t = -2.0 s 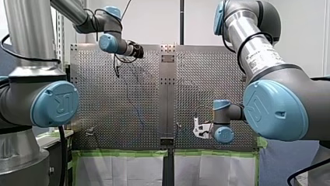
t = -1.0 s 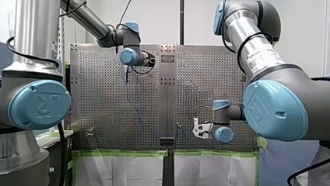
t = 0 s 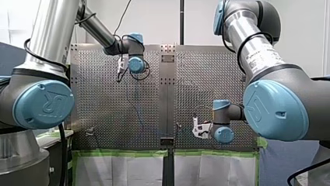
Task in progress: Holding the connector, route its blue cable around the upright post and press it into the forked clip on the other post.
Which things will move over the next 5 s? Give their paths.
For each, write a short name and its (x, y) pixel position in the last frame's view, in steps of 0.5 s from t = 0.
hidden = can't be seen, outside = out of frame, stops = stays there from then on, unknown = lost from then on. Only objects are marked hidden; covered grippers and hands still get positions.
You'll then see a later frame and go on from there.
robot's left gripper: (143, 67) (138, 69) (141, 71) (139, 69) (137, 71) (135, 71) (135, 71) (137, 76) (138, 84) (136, 89) (139, 97)

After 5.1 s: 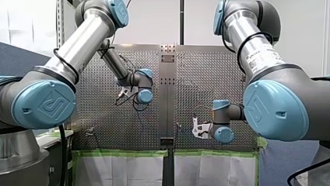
robot's left gripper: (138, 99) (139, 101) (139, 108) (140, 119) (144, 129) (155, 130) (162, 132) (166, 136) (169, 135) (168, 133) (169, 131)
robot's right gripper: (207, 126) (207, 126) (207, 126) (207, 126) (207, 126) (206, 126) (205, 125) (203, 125) (199, 126) (196, 125) (194, 126)

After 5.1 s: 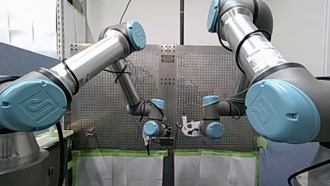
robot's right gripper: (194, 126) (194, 125) (194, 125) (195, 124) (195, 122) (199, 122) (201, 122) (198, 124) (195, 125) (192, 125) (191, 124)

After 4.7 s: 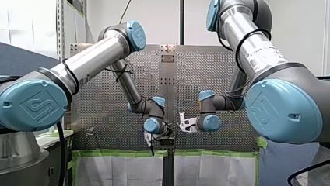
robot's left gripper: (170, 131) (168, 130) (171, 126) (171, 126) (171, 126) (173, 125) (172, 123) (172, 123) (173, 124) (169, 129) (167, 131)
robot's right gripper: (191, 124) (192, 123) (194, 122) (198, 122) (198, 124) (199, 122) (201, 121) stops

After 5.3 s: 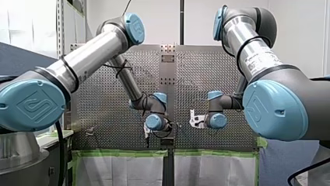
robot's left gripper: (170, 126) (173, 131) (168, 141) (165, 142) (160, 142) (155, 140) (160, 134) (170, 129) (178, 127) (180, 129) (175, 132)

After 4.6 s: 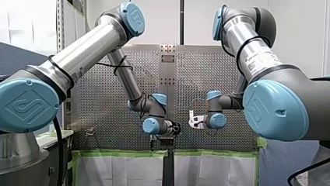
robot's left gripper: (179, 129) (174, 133) (169, 133) (167, 132) (167, 132) (163, 136) (159, 138) (159, 137) (157, 138) (157, 137) (165, 134)
robot's right gripper: (200, 122) (200, 122) (200, 122) (200, 122) (200, 122) (198, 124) (194, 121) (196, 114) (195, 111) (203, 120) (207, 136)

